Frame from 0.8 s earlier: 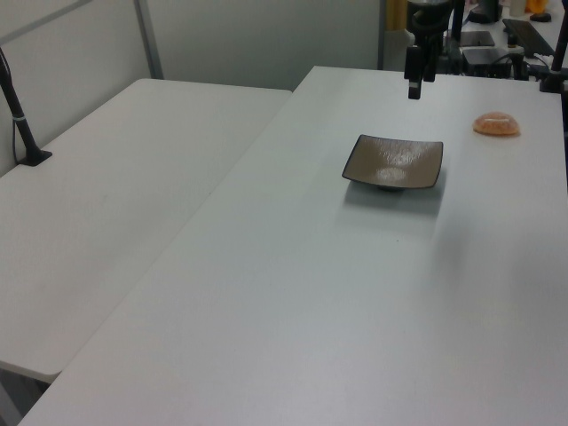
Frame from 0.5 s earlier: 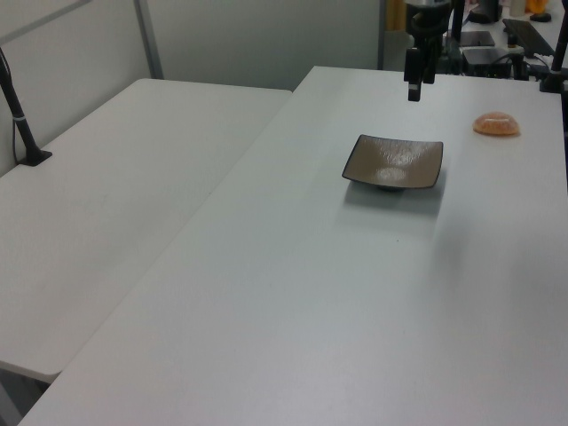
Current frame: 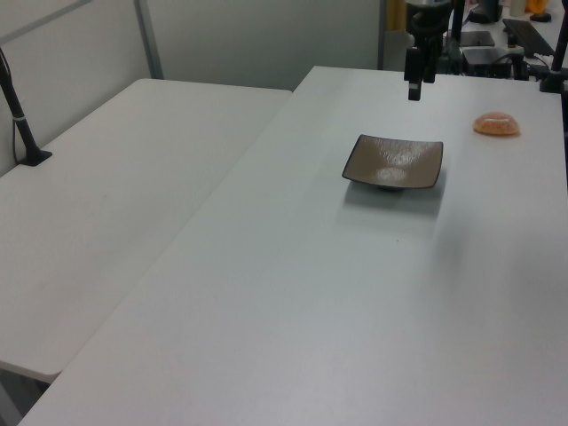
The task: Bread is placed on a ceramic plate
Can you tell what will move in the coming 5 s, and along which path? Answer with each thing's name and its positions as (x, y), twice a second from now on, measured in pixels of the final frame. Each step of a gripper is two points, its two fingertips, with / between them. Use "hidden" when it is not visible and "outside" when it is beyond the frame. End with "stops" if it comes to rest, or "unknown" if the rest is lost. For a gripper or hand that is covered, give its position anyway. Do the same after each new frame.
bread roll: (496, 124) (496, 124) (496, 124) (496, 124) (496, 124) (496, 124) (480, 110) (439, 97) (401, 115) (387, 150) (388, 166)
gripper: (428, 84)/(414, 101) (444, 60)/(429, 80) (475, 50)/(463, 70) (495, 80)/(484, 100) (501, 105)/(493, 126) (499, 118)/(494, 131) (490, 111)/(487, 118) (445, 89)/(439, 92) (397, 111)/(389, 113) (392, 152)/(383, 155) (400, 150)/(378, 161)

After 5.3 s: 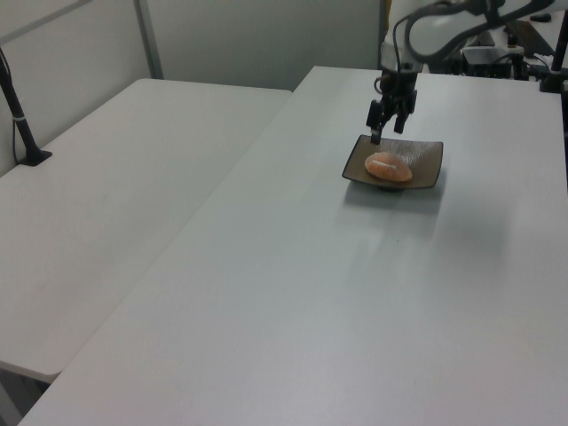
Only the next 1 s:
gripper: (398, 132)/(377, 143) (436, 63)/(419, 78) (438, 56)/(423, 69)

